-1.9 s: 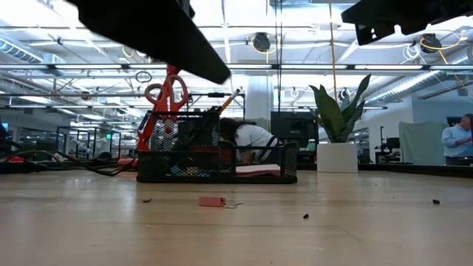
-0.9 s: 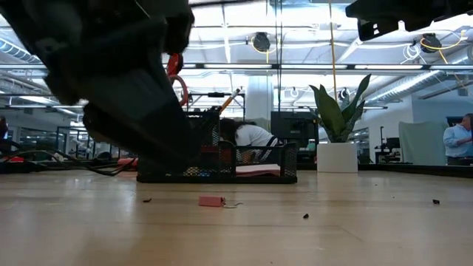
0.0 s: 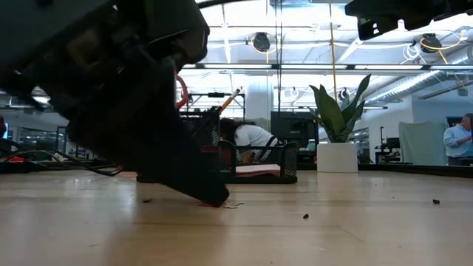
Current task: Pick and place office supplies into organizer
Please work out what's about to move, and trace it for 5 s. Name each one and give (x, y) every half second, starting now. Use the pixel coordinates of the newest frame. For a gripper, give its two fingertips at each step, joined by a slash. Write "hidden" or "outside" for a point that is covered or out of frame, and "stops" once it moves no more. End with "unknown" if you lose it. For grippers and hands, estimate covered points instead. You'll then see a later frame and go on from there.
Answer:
metal paper clips: (232, 205) (232, 205) (241, 205) (207, 203) stops
robot's left gripper: (201, 214)/(205, 221) (202, 208)/(203, 219) (205, 242)/(204, 249) (210, 187)/(208, 190) (192, 115)/(192, 117) (191, 153)/(192, 156) (192, 147)/(195, 155) (223, 87)/(227, 92) (182, 142)/(182, 142) (163, 174)/(163, 175) (185, 141)/(185, 141)

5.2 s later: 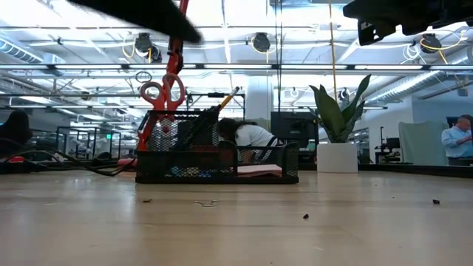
robot's left gripper: (201, 54)/(201, 54) (169, 71)/(168, 71) (221, 8)/(221, 8) outside (115, 5)/(115, 5) outside outside (97, 4)/(97, 4) (91, 14)/(91, 14) (85, 13)/(85, 13) (89, 29)/(89, 29)
robot's right gripper: (340, 24)/(340, 24) (343, 29)/(343, 29) (347, 61)/(347, 61) (348, 40)/(348, 40) (352, 48)/(352, 48) (354, 42)/(354, 42) (371, 20)/(371, 20) (370, 38)/(370, 38) (361, 51)/(361, 51) (371, 44)/(371, 44) (358, 57)/(358, 57)

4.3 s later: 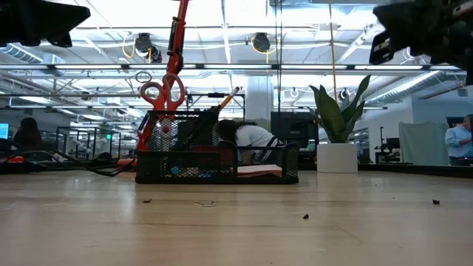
robot's left gripper: (87, 12)/(87, 12) (87, 23)/(87, 23) (84, 28)/(84, 28) (80, 31)/(80, 30) (86, 39)/(85, 39) (102, 49)/(101, 49) (110, 54)/(110, 54) (114, 71)/(114, 71) (111, 86)/(111, 86) stops
robot's right gripper: (369, 39)/(369, 39) (369, 45)/(369, 45) (356, 61)/(356, 61) (359, 55)/(359, 55) (358, 58)/(358, 58) (361, 55)/(361, 55) (355, 68)/(355, 68) (351, 76)/(351, 76) stops

